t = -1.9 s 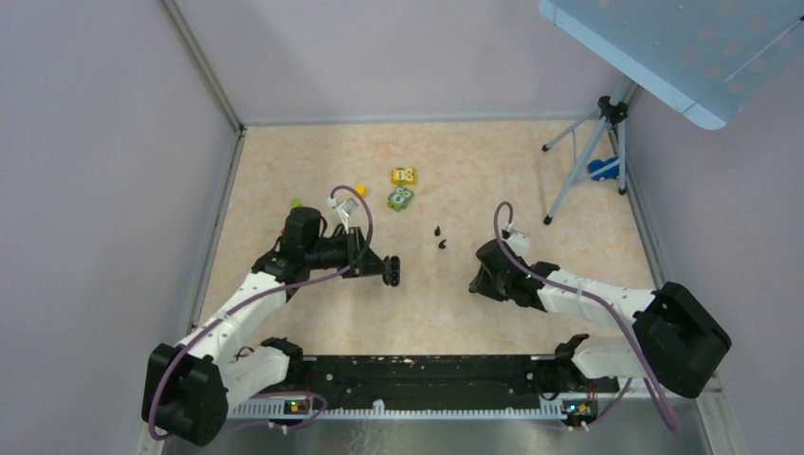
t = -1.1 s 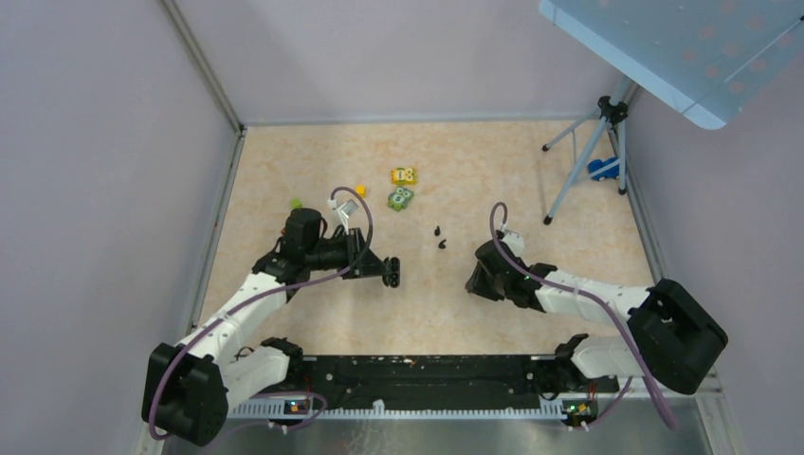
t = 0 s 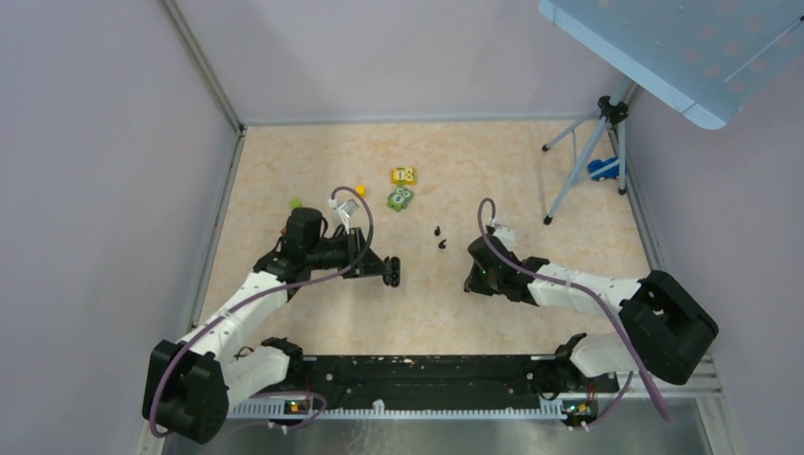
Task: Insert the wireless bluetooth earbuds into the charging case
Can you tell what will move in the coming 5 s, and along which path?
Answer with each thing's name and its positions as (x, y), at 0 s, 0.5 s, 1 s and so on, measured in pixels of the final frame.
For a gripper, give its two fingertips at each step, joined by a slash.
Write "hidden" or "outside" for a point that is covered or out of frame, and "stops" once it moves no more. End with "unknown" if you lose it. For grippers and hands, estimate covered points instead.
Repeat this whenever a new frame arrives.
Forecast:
black charging case: (392, 271) (392, 273) (394, 267) (399, 272) (405, 278) (410, 294) (413, 303) stops
black earbud: (466, 290) (462, 289) (428, 280) (427, 283) (426, 285) hidden hidden hidden hidden hidden hidden
robot's left gripper: (388, 270)/(391, 270) (387, 272)/(391, 272) (390, 266)/(393, 266) (394, 262)/(397, 262) (401, 272)/(404, 271) (401, 292)/(404, 291) (412, 303)/(415, 302) stops
robot's right gripper: (467, 283)/(468, 283) (464, 283)/(465, 283) (428, 272)/(429, 272) (426, 270)/(426, 270) (430, 283)/(430, 282) (421, 295)/(421, 294) (418, 308)/(418, 307) (416, 317)/(416, 316) stops

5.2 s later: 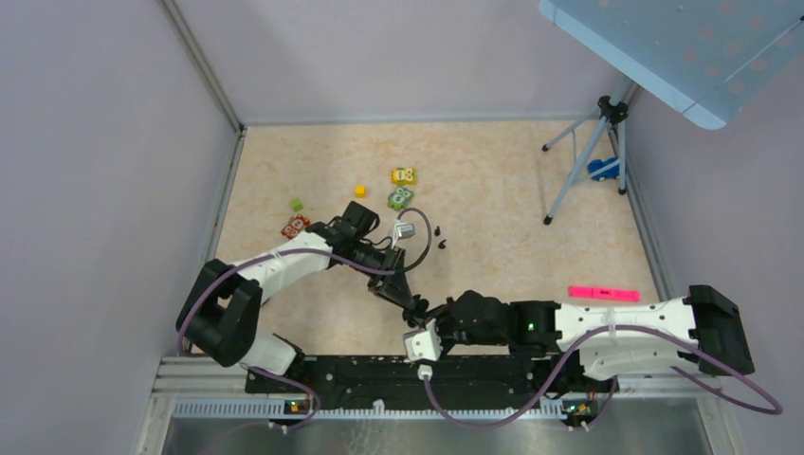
black charging case: (416, 309) (417, 311) (418, 311) (419, 311) (420, 311) (421, 312) (421, 309) (420, 290) (415, 256) (421, 258) (424, 262)
robot's left gripper: (412, 307)/(415, 306) (414, 309)/(417, 308) (414, 310)/(417, 309) (415, 310)/(418, 310) (416, 309)/(419, 308) (418, 309)/(420, 308) (418, 308)/(421, 308) (415, 289)/(418, 289) (409, 255)/(412, 257) (417, 256)/(418, 259) (418, 260)/(419, 262)
robot's right gripper: (414, 318)/(414, 317) (414, 321)/(414, 320) (414, 327)/(413, 326) (414, 326)/(413, 325) (417, 332)/(413, 321) (424, 341)/(419, 319) (427, 314)/(439, 281) (472, 241)/(498, 232) (460, 254)/(477, 253) (461, 258)/(465, 245) (449, 275)/(443, 255)

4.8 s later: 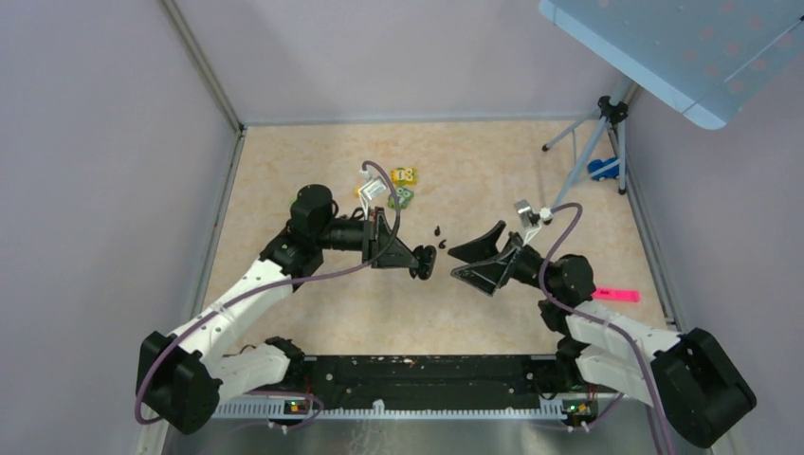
black charging case: (423, 261) (426, 263) (425, 263) (424, 263) (424, 266) (424, 266) (424, 265) (452, 245) (497, 247) (512, 260) (511, 264)
robot's left gripper: (418, 260)/(419, 262) (419, 260)/(419, 263) (420, 260)/(420, 262) (419, 261)/(419, 263) (418, 262)/(419, 264) (418, 263)/(418, 265) (417, 257)/(420, 266) (400, 243)/(409, 251) (388, 240)/(403, 246) (367, 248)/(391, 252) (358, 260)/(384, 258)
robot's right gripper: (452, 269)/(448, 250) (440, 278)/(434, 262) (429, 277)/(421, 256) (430, 278)/(422, 256) (428, 271)/(423, 255) (421, 264)/(419, 259) (421, 262)/(420, 258) (450, 234)/(451, 232) (505, 243)/(510, 246) (511, 253)/(516, 257) (510, 258)/(514, 262)

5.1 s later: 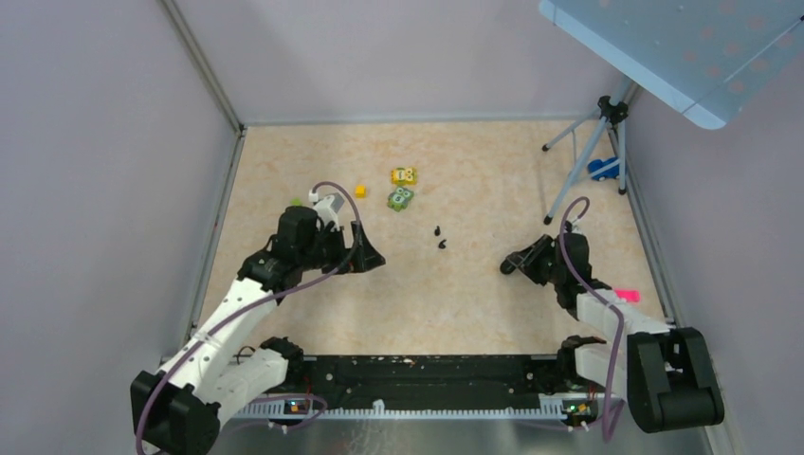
glossy black charging case: hidden hidden (258, 297) (258, 297) (258, 297) (258, 297) (258, 297) (258, 297) (258, 297) (268, 285) (330, 270)
robot's left gripper: (356, 262)/(383, 260) (323, 253)/(356, 244) (275, 267)/(308, 245) (259, 284)/(284, 258) (254, 297)/(276, 268) (249, 307)/(268, 276) (253, 311)/(270, 281) (256, 311)/(269, 286) (258, 305)/(266, 290) (266, 293)/(275, 278) (326, 275)/(341, 266)
robot's right gripper: (511, 258)/(515, 262) (512, 256)/(529, 270) (520, 235)/(543, 249) (519, 240)/(542, 252) (518, 241)/(540, 253) (516, 242)/(538, 254) (515, 242)/(537, 254) (515, 242)/(537, 254) (514, 245)/(535, 258) stops

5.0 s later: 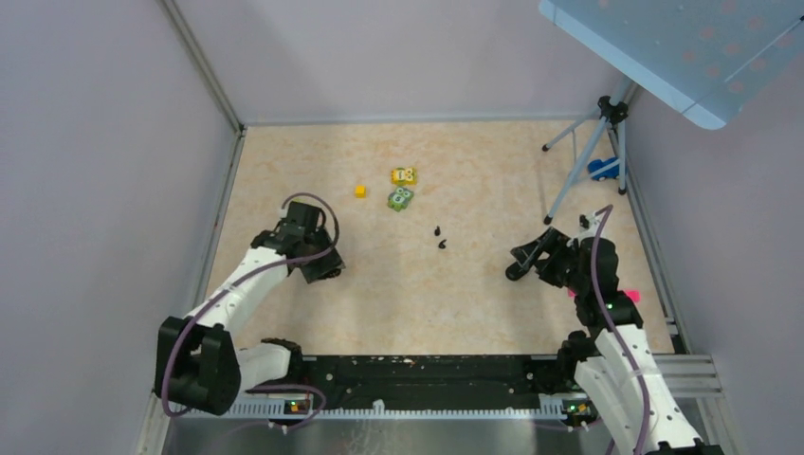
glossy black charging case: (330, 270) (387, 291) (402, 299) (402, 299) (402, 299) (402, 299) (403, 300) (401, 293) (396, 281) (391, 268) (390, 269)
robot's left gripper: (327, 275)/(342, 266) (380, 295)/(397, 295) (379, 276)/(412, 281) (320, 269)/(354, 257) (320, 277)/(351, 262) (322, 282)/(352, 265) (322, 284)/(352, 267) (328, 285)/(357, 269) (354, 275)/(374, 260) (372, 275)/(387, 265) (388, 273)/(392, 271)
robot's right gripper: (514, 250)/(534, 261) (508, 255)/(526, 266) (491, 266)/(510, 274) (411, 295)/(428, 276) (409, 304)/(414, 270) (407, 314)/(406, 280) (401, 315)/(400, 283) (399, 308)/(401, 290) (396, 280)/(407, 266) (385, 274)/(397, 262) (383, 277)/(394, 265)

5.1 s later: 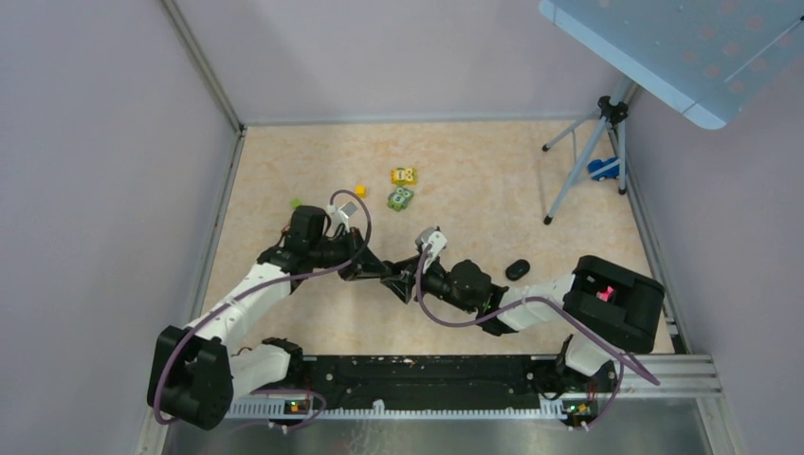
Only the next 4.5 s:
glossy black charging case: (389, 270) (390, 262) (394, 254) (398, 257) (399, 258) (400, 258) (400, 256) (406, 248) (415, 237) (415, 237)
robot's left gripper: (389, 272)/(390, 272) (387, 261)/(389, 260) (391, 255)/(394, 255) (394, 256)/(396, 257) (396, 258)/(397, 258) (397, 259)/(398, 260) (396, 259)/(397, 260) (387, 251)/(399, 258) (375, 245)/(394, 246) (394, 240)/(403, 238)
robot's right gripper: (382, 278)/(393, 265) (384, 284)/(405, 261) (413, 269)/(429, 252) (407, 276)/(411, 258) (405, 270)/(404, 256) (401, 262)/(400, 256) (402, 259)/(401, 257) (408, 254)/(408, 252) (420, 234)/(421, 235) (418, 238)/(418, 239)

